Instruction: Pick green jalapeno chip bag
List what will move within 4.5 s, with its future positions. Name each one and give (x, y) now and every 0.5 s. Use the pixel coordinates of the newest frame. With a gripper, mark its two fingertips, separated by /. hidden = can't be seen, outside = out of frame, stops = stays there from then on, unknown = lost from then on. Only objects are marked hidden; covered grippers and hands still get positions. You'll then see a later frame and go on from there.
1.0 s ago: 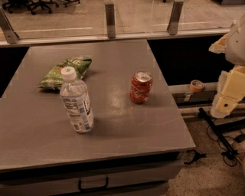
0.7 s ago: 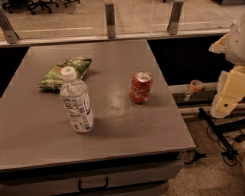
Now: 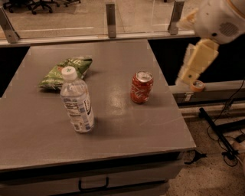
robot gripper: (180, 84)/(177, 24) (134, 72)/(138, 16) (91, 69)/(103, 19) (75, 69)/(90, 25) (69, 72)/(84, 31) (69, 74)/(84, 37) (68, 77)/(83, 43) (69, 80)/(82, 52) (71, 81)/(78, 67) (75, 75)/(79, 66)

